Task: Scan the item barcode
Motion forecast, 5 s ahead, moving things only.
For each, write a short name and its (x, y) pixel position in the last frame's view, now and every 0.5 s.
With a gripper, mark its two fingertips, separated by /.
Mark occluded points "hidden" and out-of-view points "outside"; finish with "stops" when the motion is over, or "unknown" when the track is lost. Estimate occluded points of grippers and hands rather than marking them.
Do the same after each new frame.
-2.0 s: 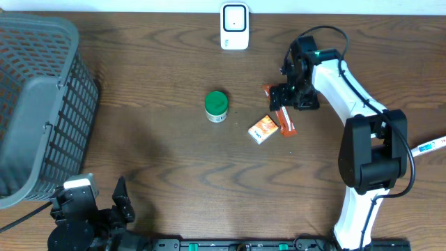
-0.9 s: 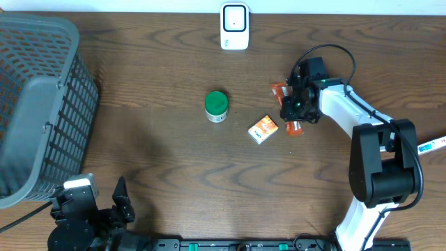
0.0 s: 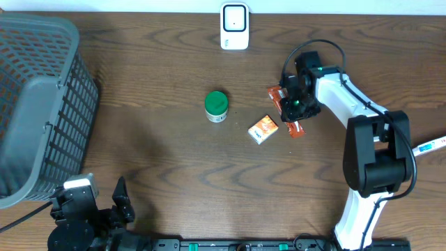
orange snack bar: (286, 112) (268, 112) (256, 124) (253, 130) (254, 130) (254, 130) (254, 130) (254, 130) (253, 130) (252, 127) (243, 124)
robot's right gripper: (285, 118)/(291, 116) (267, 119)/(273, 116) (260, 133)/(266, 127) (246, 143)/(266, 122) (238, 135)/(266, 118) (239, 123)/(268, 124) (259, 142)/(278, 146) (263, 140)/(273, 145) (256, 141)/(265, 153) (255, 136)/(260, 145) (245, 137)/(251, 147)

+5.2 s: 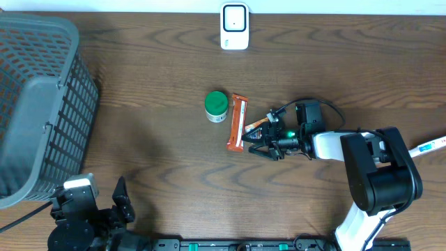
orange snack bar: (238, 123) (230, 122) stops
small orange box: (257, 129) (242, 135) (239, 140) (238, 140) hidden hidden hidden (274, 132) stops
robot's left gripper: (83, 186)/(121, 180) (83, 186)/(121, 180) (83, 186)/(121, 180) (75, 187)/(116, 180) (66, 174)/(109, 167) (70, 172)/(113, 166) (100, 158)/(140, 160) (158, 121)/(189, 129) (178, 112)/(206, 121) (152, 115)/(183, 119) (142, 121)/(174, 122)
robot's right gripper: (243, 138)/(249, 149) (227, 149)/(235, 159) (245, 149)/(259, 160) (241, 139)/(257, 147) (218, 135)/(236, 141) (213, 144)/(231, 150) (233, 131)/(250, 139) (245, 136)/(258, 141) (252, 129)/(272, 136) (252, 121)/(279, 122) (234, 113)/(259, 113)

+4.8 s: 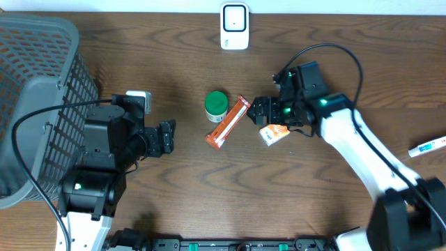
orange snack bar: (229, 122) (229, 122) (229, 122) (229, 123) (231, 124) (231, 130) (232, 140) (234, 145) (236, 147) stops
white jar with green lid: (216, 107) (216, 107) (216, 107) (216, 107) (216, 107) (216, 107) (211, 111) (200, 126) (195, 134) stops
robot's right gripper: (247, 113)/(275, 115) (214, 117)/(234, 115) (230, 109)/(234, 108) (236, 102)/(238, 102) (233, 97)/(236, 97) (233, 116)/(233, 116) (223, 129)/(223, 129) (212, 153)/(212, 153) (213, 145)/(228, 137) (241, 136)/(241, 136) (252, 145)/(252, 145)

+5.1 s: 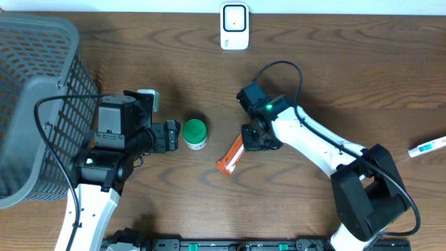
orange snack bar: (236, 149) (236, 147) (231, 146) (228, 147) (227, 147) (227, 147) (227, 147) (227, 147) (227, 147) (226, 148) (223, 149)
small orange box: hidden hidden (274, 132) (279, 132) (285, 132) stops
robot's left gripper: (148, 125)/(178, 126) (148, 125)/(178, 125) (148, 125)/(178, 125) (182, 117)/(184, 118) (216, 117)/(217, 117) (222, 123)/(223, 123) (222, 127)/(223, 127) (216, 128)/(217, 127) (215, 131)/(216, 131) (215, 132)/(216, 131) (212, 135)/(213, 135)
robot's right gripper: (257, 145)/(257, 145) (253, 138)/(254, 138) (234, 120)/(234, 120) (242, 131)/(248, 131) (285, 129)/(295, 131) (283, 142)/(295, 145) (258, 148)/(276, 151) (243, 149)/(256, 151) (237, 154)/(251, 158) (232, 154)/(241, 160) (227, 158)/(235, 163)

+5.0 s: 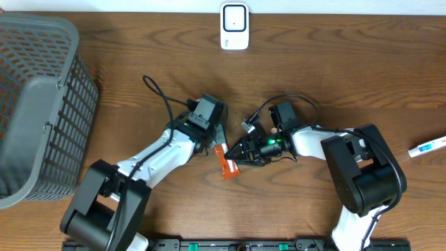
orange snack bar: (223, 149) (221, 151) (219, 151) (217, 150) (219, 151) (223, 152) (233, 151) (238, 157) (237, 159) (248, 133) (264, 89)
robot's left gripper: (212, 135)/(213, 135) (209, 137)/(210, 137) (209, 137)/(210, 137) (209, 137)/(210, 136) (208, 136)/(209, 136) (205, 137)/(209, 137) (185, 120)/(211, 118) (156, 116)/(187, 111) (154, 117)/(186, 112) stops
robot's right gripper: (227, 158)/(235, 163) (226, 158)/(235, 163) (215, 166)/(225, 169) (219, 160)/(221, 160) (219, 160)/(219, 160) (225, 159)/(226, 159) (236, 157)/(237, 157) (245, 168)/(246, 167) (245, 175)/(245, 175) (251, 161)/(253, 161) (270, 100)/(271, 99)

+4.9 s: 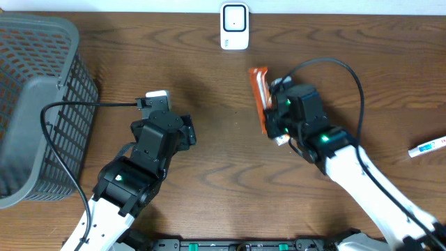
orange snack bar: (263, 100) (266, 42) (263, 8) (256, 19) (255, 21) (260, 22) (284, 26) (338, 58) (399, 114) (439, 163) (443, 174)
white box with teal label: (429, 146) (429, 146) (429, 146) (429, 146) (429, 146) (429, 146) (429, 146) hidden (430, 150) (432, 162) (432, 162)
robot's right gripper: (267, 110)/(268, 109) (274, 59)/(276, 59) (271, 9)/(273, 8) (262, 23)/(263, 22) (261, 24)/(261, 23) (261, 24)/(262, 23) (276, 16)/(276, 14) (343, 69)/(345, 68) (405, 122)/(406, 122) (418, 121)/outside (328, 79)/(362, 83)

